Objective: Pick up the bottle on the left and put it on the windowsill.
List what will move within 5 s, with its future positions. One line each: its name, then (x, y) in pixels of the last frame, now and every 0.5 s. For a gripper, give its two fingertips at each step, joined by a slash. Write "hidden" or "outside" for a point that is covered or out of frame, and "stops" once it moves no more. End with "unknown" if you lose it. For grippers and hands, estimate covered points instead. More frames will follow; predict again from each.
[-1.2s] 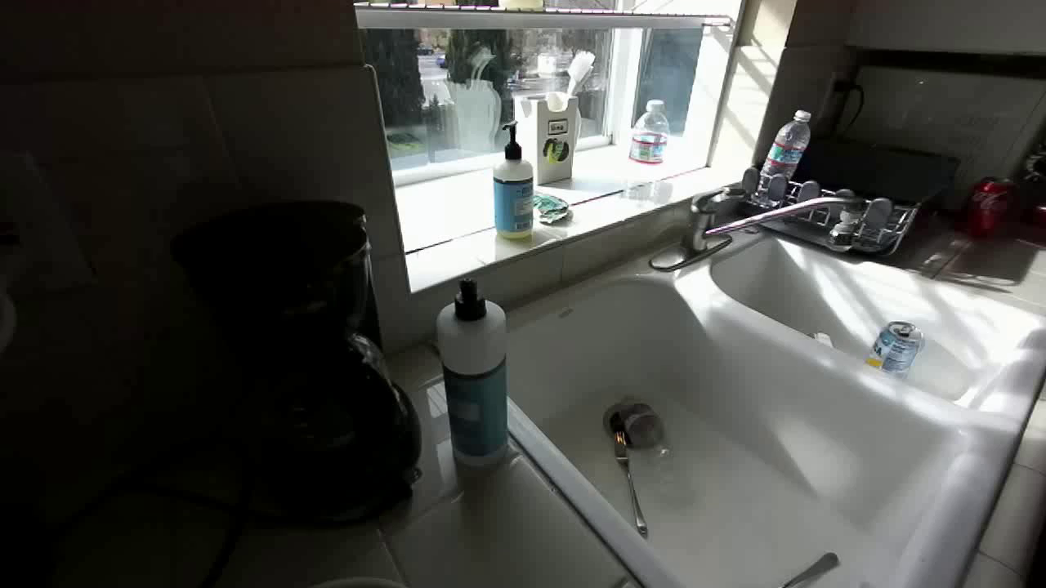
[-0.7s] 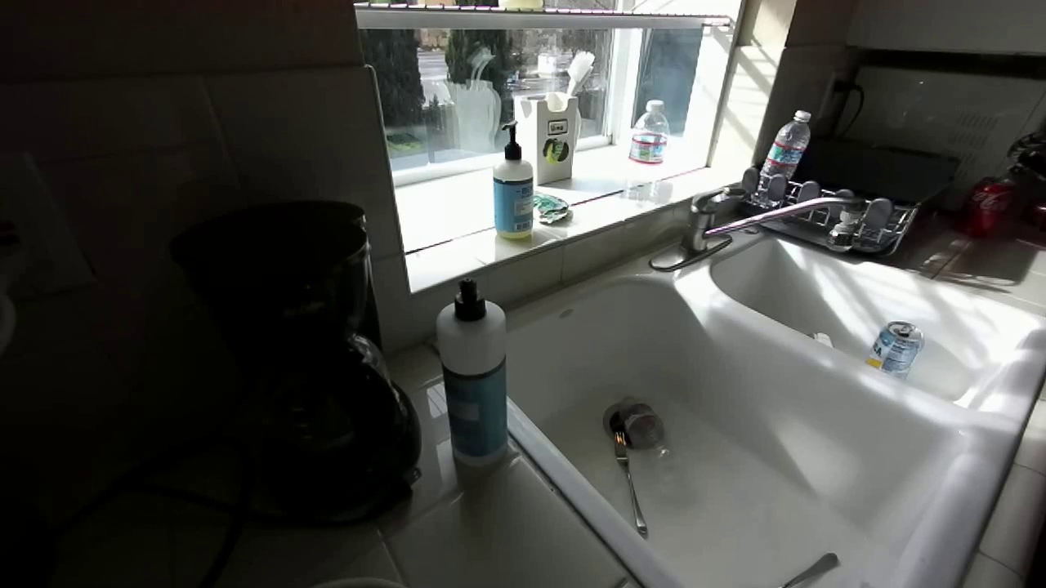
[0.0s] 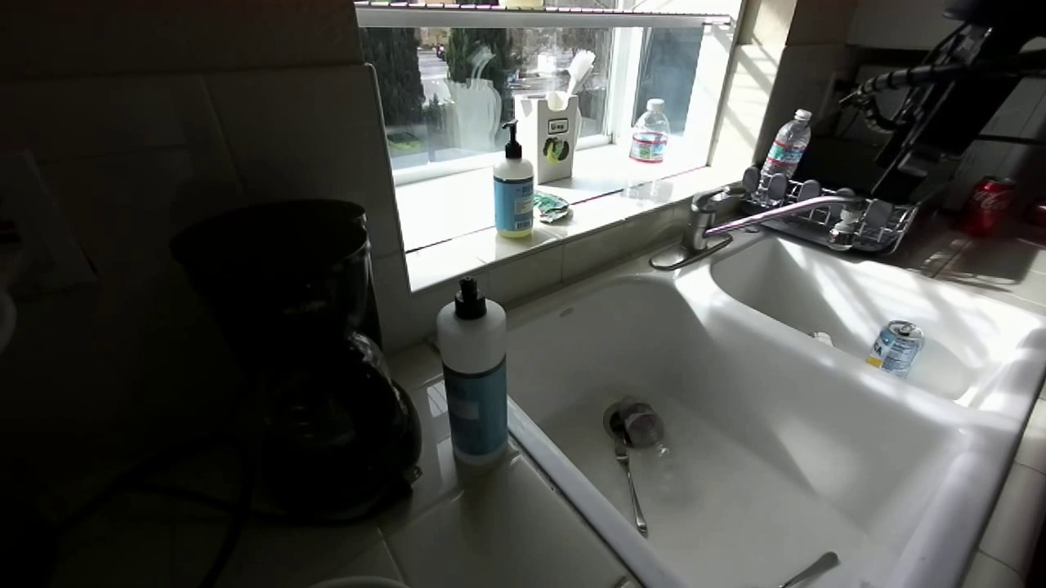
white soap bottle with teal label and black cap: (476, 381) (476, 381) (476, 381) (476, 381) (476, 381) (476, 381) (476, 381) (476, 381) (476, 381) (477, 383) (502, 329)
black robot gripper: (874, 206)/(884, 189) (796, 230)/(780, 197) (785, 225)/(771, 187) (690, 253)/(691, 205) (596, 250)/(618, 211) (516, 305)/(548, 260) (458, 318)/(498, 273) (447, 319)/(483, 278) (454, 325)/(482, 291) (467, 323)/(483, 301) (499, 266)/(516, 251)

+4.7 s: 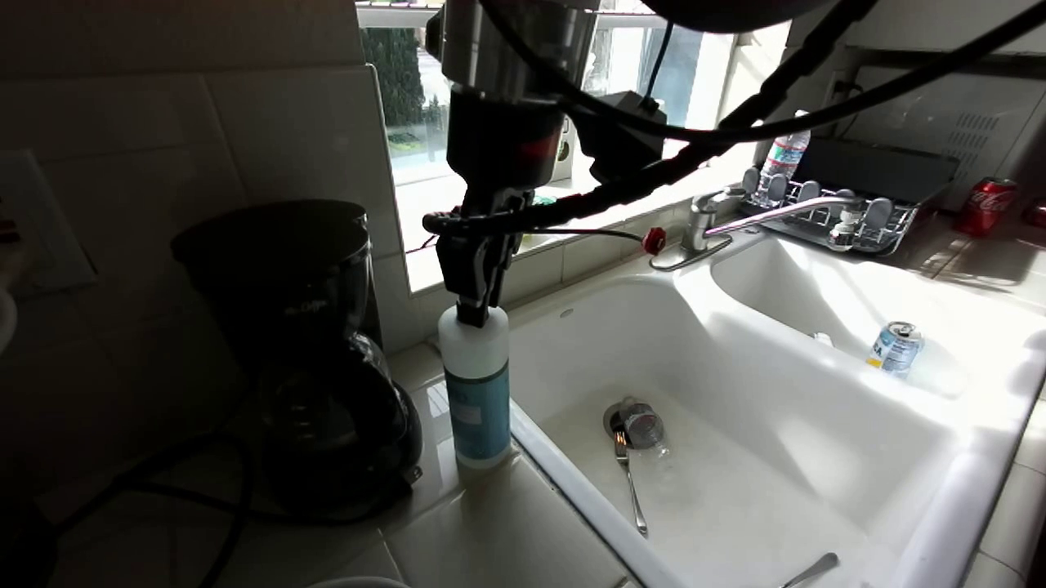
white soap bottle with teal label and black cap: (477, 384) (515, 302) (543, 228) (547, 183) (530, 175) (510, 167) (488, 185) (482, 189) (476, 193) stops
black robot gripper: (471, 322)/(484, 304) (514, 238)/(532, 225) (548, 163)/(569, 155) (558, 119)/(577, 116) (543, 112)/(562, 110) (519, 110)/(538, 109) (492, 130)/(511, 128) (484, 134)/(503, 133) (476, 139)/(495, 137) (461, 132)/(500, 133) (448, 112)/(519, 111)

